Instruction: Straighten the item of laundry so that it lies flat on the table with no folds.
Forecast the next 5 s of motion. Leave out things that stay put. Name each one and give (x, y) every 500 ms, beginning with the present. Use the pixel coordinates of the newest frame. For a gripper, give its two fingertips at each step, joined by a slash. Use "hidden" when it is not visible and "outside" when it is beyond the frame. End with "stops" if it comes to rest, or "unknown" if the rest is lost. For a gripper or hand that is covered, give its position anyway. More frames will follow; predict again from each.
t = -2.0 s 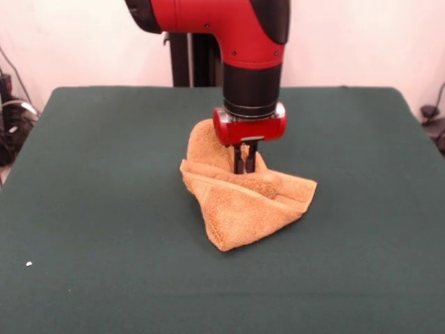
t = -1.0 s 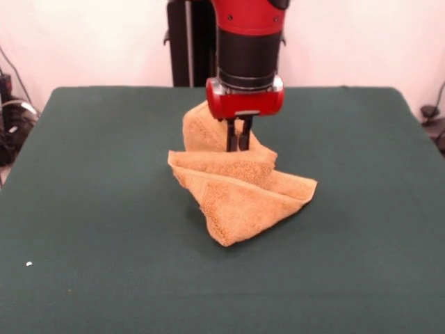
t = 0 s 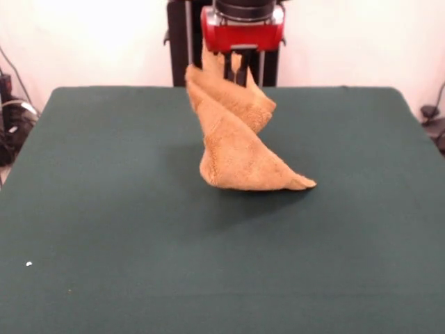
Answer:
orange towel: (238, 132) (260, 150) (246, 163) (234, 177) (228, 177) (225, 177) (218, 178) (208, 179) (204, 180) stops
gripper: (236, 91)/(236, 91) (239, 79)/(239, 79) (226, 85)/(226, 85) (196, 121)/(196, 121) (181, 157)/(181, 157) (168, 170)/(168, 170) (156, 176)/(156, 176) (150, 180)/(150, 180) (157, 179)/(129, 184) (151, 174)/(122, 178) (175, 148)/(146, 153)

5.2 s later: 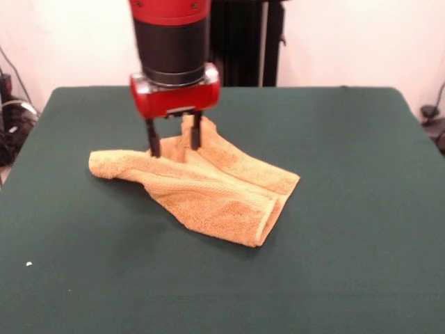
orange towel: (204, 181) (204, 181) (204, 181) (204, 180) (203, 180) (203, 180) (203, 180) (201, 177) (198, 166) (196, 146) (196, 140)
gripper: (202, 148)/(173, 154) (245, 160)/(219, 167) (273, 176)/(248, 184) (270, 189)/(245, 196) (259, 201)/(235, 207) (254, 205)/(240, 209) (247, 208)/(247, 208) (247, 203)/(247, 203) (236, 152)/(236, 152) (224, 113)/(224, 113) (219, 99)/(219, 99)

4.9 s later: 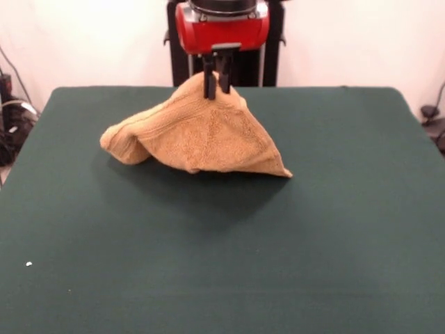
orange towel: (197, 133) (194, 155) (196, 177) (198, 183) (197, 186) (194, 192) (190, 210) (188, 219) stops
gripper: (220, 96)/(220, 96) (219, 127)/(219, 127) (227, 174)/(227, 174) (229, 198)/(229, 198) (214, 205)/(214, 205) (189, 222)/(189, 222) (184, 248)/(184, 248) (197, 253)/(162, 263) (200, 245)/(165, 255) (234, 195)/(200, 205) (251, 178)/(218, 187)

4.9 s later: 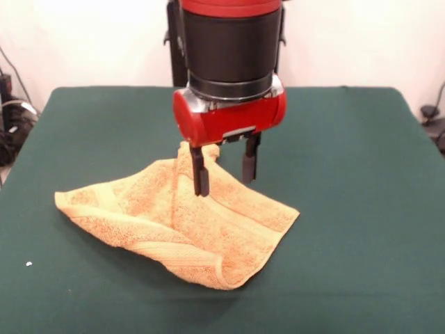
orange towel: (188, 219) (188, 219) (188, 219) (188, 219) (188, 219) (188, 219) (188, 219) (187, 219) (187, 219) (192, 214) (228, 203)
gripper: (248, 178)/(215, 188) (254, 186)/(222, 194) (256, 192)/(226, 200) (266, 197)/(236, 205) (283, 211)/(255, 219) (288, 219)/(262, 227) (282, 221)/(257, 229) (271, 226)/(264, 228) (267, 229)/(267, 229) (267, 207)/(267, 207) (313, 149)/(313, 149)

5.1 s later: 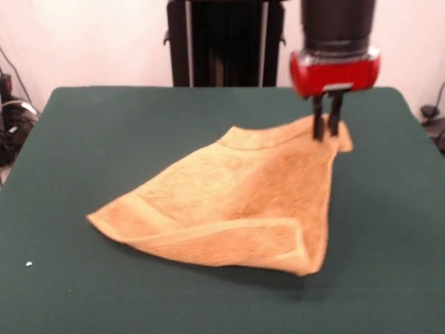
orange towel: (240, 200) (271, 191) (275, 196) (277, 206) stops
gripper: (335, 130)/(335, 130) (353, 118)/(353, 118) (365, 116)/(335, 117) (361, 116)/(330, 118) (357, 117)/(327, 118) (358, 115)/(325, 116) (377, 115)/(338, 118) (378, 156)/(330, 160) (350, 230)/(296, 232) (360, 269)/(306, 272) (364, 273)/(311, 276)

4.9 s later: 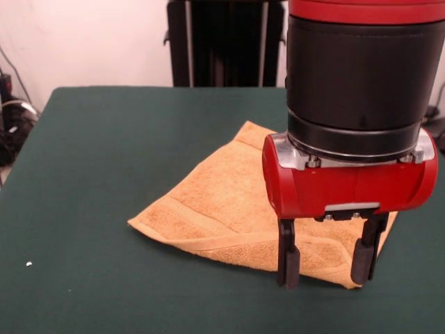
gripper: (365, 275)/(311, 278) (363, 270)/(311, 273) (357, 266)/(304, 269) (344, 241)/(292, 243) (330, 208)/(281, 209) (324, 201)/(275, 202) (316, 225)/(268, 226) (310, 246)/(262, 247) (287, 259)/(240, 259) (278, 264)/(235, 263) (280, 260)/(239, 260)

